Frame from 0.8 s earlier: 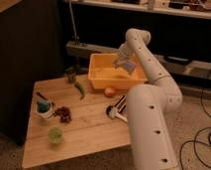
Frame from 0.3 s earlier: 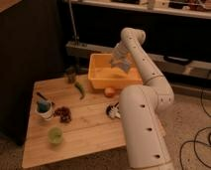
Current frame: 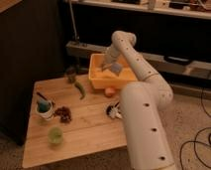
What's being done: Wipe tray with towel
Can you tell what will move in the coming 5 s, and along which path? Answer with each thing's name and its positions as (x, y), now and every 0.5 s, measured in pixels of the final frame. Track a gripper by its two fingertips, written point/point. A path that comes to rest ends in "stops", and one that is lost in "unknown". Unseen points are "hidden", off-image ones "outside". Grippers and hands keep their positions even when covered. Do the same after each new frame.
grey towel: (114, 68) (103, 74) (113, 77) (124, 80) (127, 76) (130, 74) (120, 70) (109, 69) (107, 73) (119, 74) (129, 73)
robot's right gripper: (102, 66)/(102, 65) (91, 74)/(91, 73) (102, 76)/(102, 75) (111, 78)/(111, 77) (115, 73)/(114, 71) (119, 71)/(119, 70) (106, 68)/(106, 67) (95, 69)/(95, 68) (90, 76)/(90, 75) (108, 73)/(107, 72) (121, 71)/(121, 70)

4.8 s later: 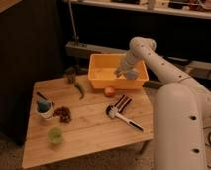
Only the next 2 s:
grey towel: (130, 74) (128, 71) (125, 68) (116, 68) (110, 69)
robot's right gripper: (118, 72)/(118, 71) (123, 68)/(123, 67) (115, 66)/(115, 65) (106, 65)/(106, 64) (98, 69)/(98, 68)

